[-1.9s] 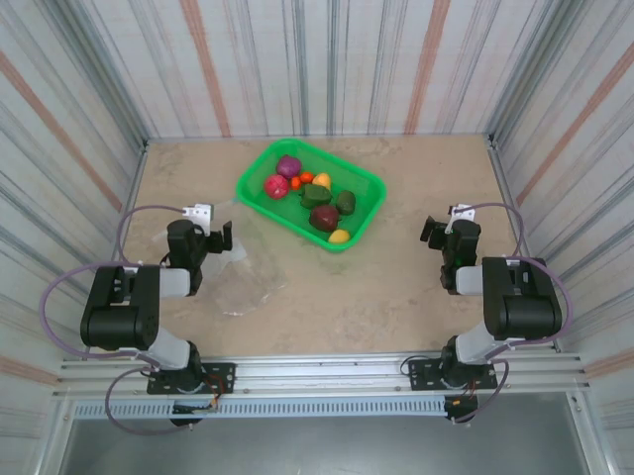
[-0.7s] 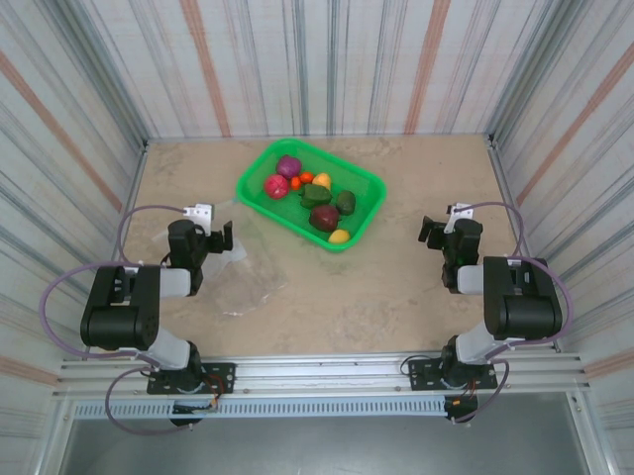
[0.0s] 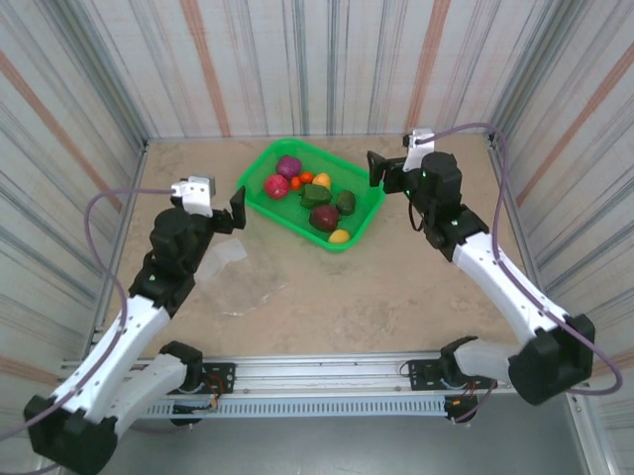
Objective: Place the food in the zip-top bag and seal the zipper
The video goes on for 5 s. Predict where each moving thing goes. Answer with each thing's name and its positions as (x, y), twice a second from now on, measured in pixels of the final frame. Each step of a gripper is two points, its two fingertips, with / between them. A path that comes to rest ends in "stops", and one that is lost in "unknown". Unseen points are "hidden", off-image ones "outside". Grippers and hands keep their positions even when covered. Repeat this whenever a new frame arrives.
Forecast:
robot's left gripper: (202, 184)/(242, 189) (211, 243)/(251, 245) (207, 279)/(240, 260) (209, 285)/(238, 265) (183, 248)/(205, 221) (190, 235)/(212, 217) (197, 235)/(208, 228) (204, 231)/(204, 231) (203, 201)/(203, 201) (214, 192)/(214, 192) (233, 172)/(233, 172)
robot's right gripper: (370, 154)/(407, 149) (397, 185)/(440, 183) (389, 254)/(427, 259) (392, 269)/(431, 269) (385, 254)/(423, 259) (383, 250)/(422, 255) (386, 248)/(422, 252) (386, 248)/(421, 251) (387, 239)/(421, 243) (382, 224)/(415, 224) (379, 216)/(413, 215)

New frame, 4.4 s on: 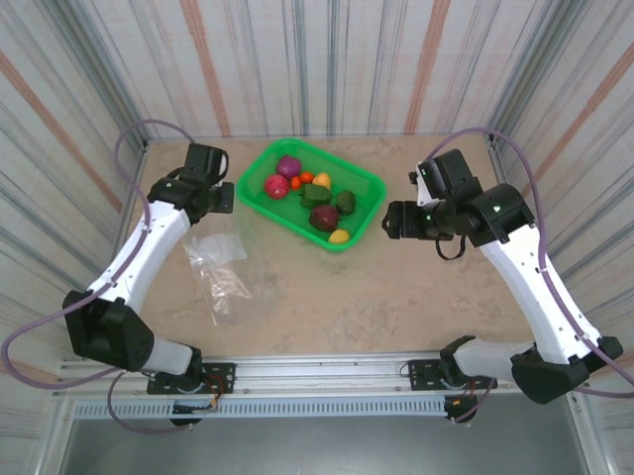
clear zip-top bag: (228, 261) (229, 257) (230, 252) (230, 253) (228, 266) (228, 266) (225, 264) (223, 262) (232, 269) (242, 274) (246, 273)
robot's left gripper: (216, 196)/(216, 196) (206, 169)/(206, 169) (263, 197)/(263, 197) (218, 172)/(251, 178) (244, 254)/(273, 264) (246, 284)/(269, 296) (253, 286)/(258, 289) (263, 273)/(264, 273) (276, 267)/(276, 267) (286, 266)/(286, 266) (285, 266)/(286, 266)
robot's right gripper: (385, 226)/(418, 227) (378, 219)/(412, 218) (384, 206)/(417, 207) (378, 212)/(411, 214) (375, 241)/(407, 244) (373, 242)/(405, 245) (375, 246)/(405, 248) (359, 248)/(389, 247) (315, 251)/(343, 247) (285, 251)/(308, 248) (292, 251)/(301, 250)

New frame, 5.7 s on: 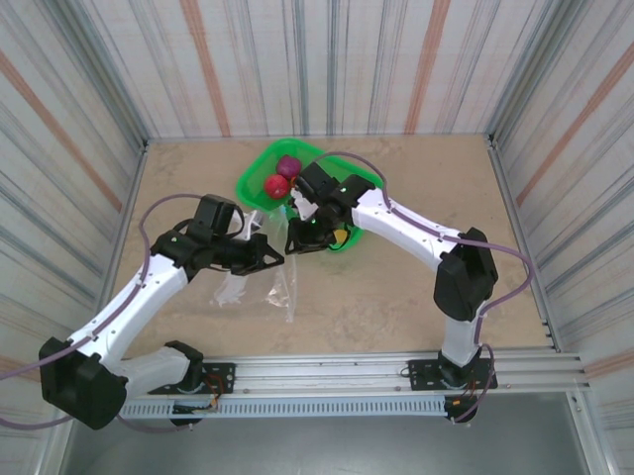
clear zip-top bag: (248, 268) (249, 258) (248, 255) (253, 251) (248, 255) (255, 260) (272, 258) (274, 249) (272, 240) stops
robot's left gripper: (282, 261)/(283, 261) (276, 252)/(279, 251) (278, 246)/(279, 246) (259, 233)/(260, 233) (250, 237)/(251, 237) (246, 230)/(246, 230) (258, 246)/(259, 246) (264, 248)/(276, 242) (272, 243)/(282, 236) (280, 243)/(280, 243) (240, 249)/(241, 248)
robot's right gripper: (288, 252)/(298, 252) (288, 244)/(288, 244) (287, 241)/(287, 241) (311, 240)/(311, 240) (292, 242)/(308, 240) (303, 248)/(306, 248) (313, 238)/(314, 238) (305, 230)/(305, 230) (303, 225)/(303, 225) (309, 225)/(309, 225) (331, 234)/(331, 234)

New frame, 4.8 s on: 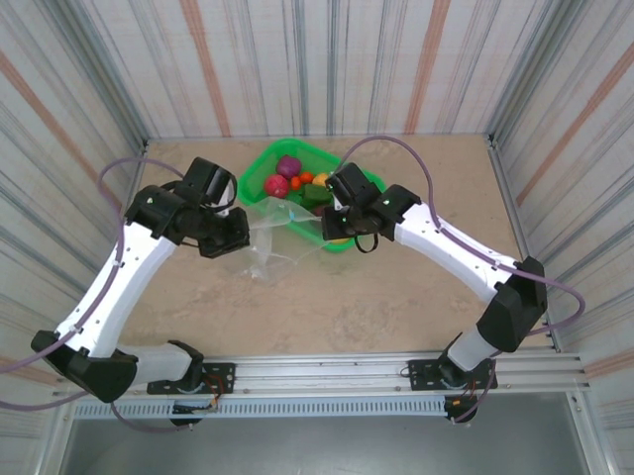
clear zip-top bag: (269, 238) (271, 240) (249, 250) (237, 253) (236, 249) (246, 250) (260, 253) (260, 254) (261, 254) (263, 253) (276, 240)
green plastic basket: (311, 194) (311, 194) (311, 194) (324, 202) (352, 219) (374, 231) (388, 238) stops
dark red apple: (324, 218) (324, 218) (324, 218) (336, 224) (362, 239) (385, 252) (399, 261) (396, 261) (396, 262) (396, 262) (341, 228)
green bell pepper: (315, 196) (315, 196) (315, 196) (326, 204) (349, 220) (368, 233) (381, 241) stops
pinkish-red round fruit: (276, 186) (276, 186) (276, 186) (287, 198) (308, 223) (328, 243) (341, 255) stops
purple onion: (288, 166) (288, 166) (288, 166) (296, 177) (312, 200) (329, 219) (341, 231) stops
small red-orange tomato: (295, 183) (295, 183) (295, 183) (305, 193) (326, 214) (345, 232) (359, 242) stops
small red-orange tomato: (306, 177) (306, 177) (306, 177) (315, 186) (333, 205) (350, 221) (362, 231) stops
yellow-orange pear: (322, 181) (322, 181) (322, 181) (331, 188) (350, 204) (366, 216) (376, 223) stops
yellow lemon: (339, 237) hidden hidden (356, 242) (392, 254) (420, 262) (437, 265) stops
dark green avocado: hidden hidden hidden (356, 207) (377, 218) hidden hidden hidden hidden hidden hidden
robot's left gripper: (247, 243)/(248, 243) (241, 245)/(242, 244) (238, 248)/(238, 248) (237, 247)/(238, 247) (236, 254)/(237, 254) (248, 247)/(248, 247) (266, 242)/(266, 242) (267, 245)/(267, 245) (268, 247)/(269, 246) (271, 245)/(271, 244) (282, 226)/(283, 225)
robot's right gripper: (329, 227)/(329, 227) (323, 238)/(331, 235) (327, 213)/(335, 213) (343, 238)/(343, 238) (375, 245)/(379, 245) (406, 239)/(444, 247) (383, 260)/(418, 266) (377, 252)/(411, 254) (373, 255)/(408, 256) (384, 259)/(407, 260) (336, 201)/(357, 200)

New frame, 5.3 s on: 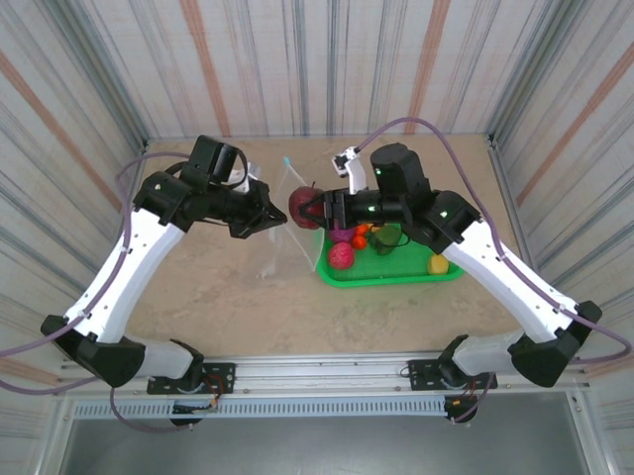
clear zip-top bag: (284, 232) (282, 233) (297, 242) (286, 239) (270, 227) (272, 231) (273, 229) (275, 229) (279, 228) (280, 231) (282, 235)
dark red apple: (307, 207) (307, 220) (288, 248) (272, 277) (253, 253) (247, 250) (255, 263) (258, 264) (258, 261) (260, 259) (262, 257)
green bell pepper: (384, 238) (384, 238) (384, 238) (384, 238) (384, 238) (384, 238) (385, 238) (377, 220) (351, 206) (320, 231) (289, 255)
robot's left gripper: (284, 220)/(285, 220) (287, 215)/(287, 215) (296, 220)/(296, 219) (268, 226)/(268, 225) (247, 201)/(247, 201) (262, 210)/(262, 210) (263, 214)/(263, 214) (264, 220)/(264, 219) (273, 212)/(273, 212) (274, 210)/(275, 209) (274, 206)/(274, 206)
robot's right gripper: (301, 212)/(318, 208) (297, 225)/(319, 221) (293, 218)/(321, 215) (338, 197)/(365, 200) (371, 222)/(404, 234) (373, 233)/(403, 249) (377, 235)/(398, 244) (371, 219)/(391, 225) (324, 193)/(341, 192) (290, 218)/(305, 214) (281, 227)/(305, 220)

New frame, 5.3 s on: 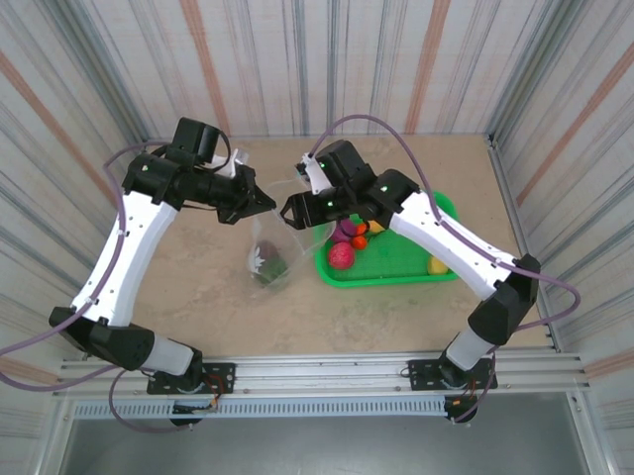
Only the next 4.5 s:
pinkish-red round fruit: (341, 255) (341, 255) (341, 255) (341, 255) (343, 254) (340, 245) (320, 216) (300, 188) (290, 211) (280, 249)
robot's left gripper: (273, 207)/(274, 206) (271, 216)/(272, 216) (267, 225)/(268, 225) (262, 229)/(262, 229) (259, 233)/(259, 233) (259, 233)/(259, 233) (262, 228)/(262, 228) (263, 221)/(264, 221) (263, 221)/(264, 221) (262, 216)/(262, 215)
robot's right gripper: (282, 218)/(305, 211) (335, 201)/(359, 199) (350, 237)/(375, 240) (333, 246)/(360, 250) (330, 258)/(355, 259) (330, 247)/(353, 248) (334, 198)/(357, 200) (281, 195)/(303, 188) (275, 217)/(298, 209) (274, 225)/(307, 215)

